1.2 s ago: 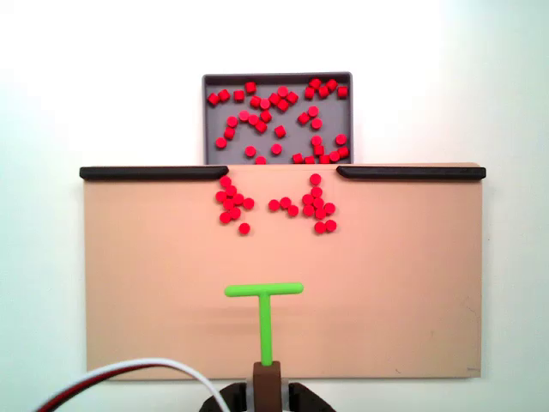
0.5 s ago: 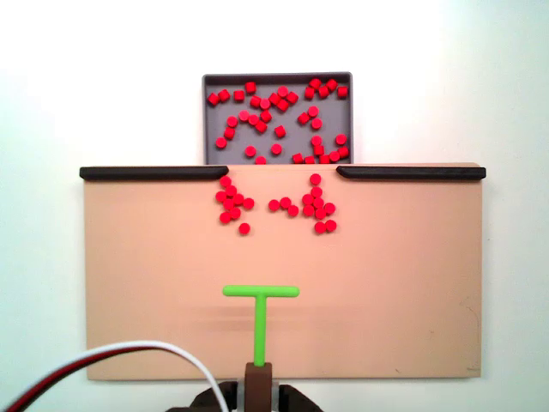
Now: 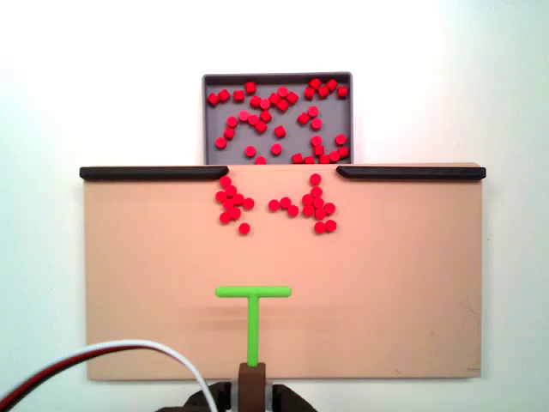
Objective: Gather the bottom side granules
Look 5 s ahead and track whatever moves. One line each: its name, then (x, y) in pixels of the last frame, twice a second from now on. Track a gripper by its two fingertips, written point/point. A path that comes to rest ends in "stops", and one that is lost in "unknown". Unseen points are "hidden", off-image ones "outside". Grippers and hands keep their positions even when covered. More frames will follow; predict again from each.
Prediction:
green T-shaped pusher with brown handle: (253, 349) (250, 349) (249, 349) (247, 348) (244, 343) (243, 328) (240, 310) (240, 301) (237, 285) (235, 268) (234, 259)
red cylindrical granule: (238, 199) (238, 199) (238, 199) (238, 199) (238, 199) (238, 199) (238, 199) (238, 199) (238, 199) (241, 197) (246, 191)
red cylindrical granule: (228, 204) (228, 204) (228, 204) (228, 204) (228, 204) (228, 204) (228, 204) (228, 204) (228, 204) (229, 200) (230, 191)
red cylindrical granule: (248, 203) (248, 203) (248, 203) (248, 203) (248, 203) (248, 203) (248, 203) (248, 203) (248, 203) (250, 201) (256, 195)
red cylindrical granule: (235, 213) (235, 213) (235, 213) (235, 213) (235, 213) (235, 213) (235, 213) (235, 213) (235, 213) (236, 209) (237, 201)
red cylindrical granule: (226, 218) (226, 218) (226, 218) (226, 218) (226, 218) (226, 218) (226, 218) (226, 218) (225, 216) (224, 209) (224, 200)
red cylindrical granule: (244, 228) (244, 228) (244, 228) (244, 228) (244, 228) (244, 228) (244, 228) (244, 228) (245, 222) (246, 210) (248, 201)
black robot gripper: (235, 385)/(269, 387) (232, 385)/(267, 387) (231, 385)/(266, 386) (229, 384)/(264, 385) (227, 377)/(260, 379) (226, 357)/(257, 359) (223, 337)/(253, 339) (222, 327)/(252, 330) (220, 311)/(249, 313) (218, 294)/(248, 296) (218, 285)/(247, 287)

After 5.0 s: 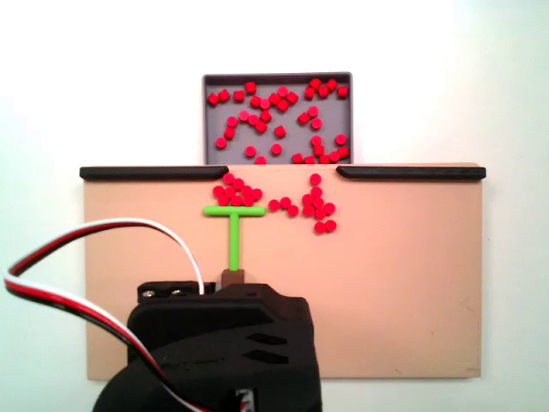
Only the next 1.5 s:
green T-shaped pusher with brown handle: (234, 259) (240, 283) (256, 325) (272, 326)
black robot gripper: (218, 285)/(247, 287) (222, 310)/(252, 312) (238, 357)/(271, 360) (255, 358)/(287, 360)

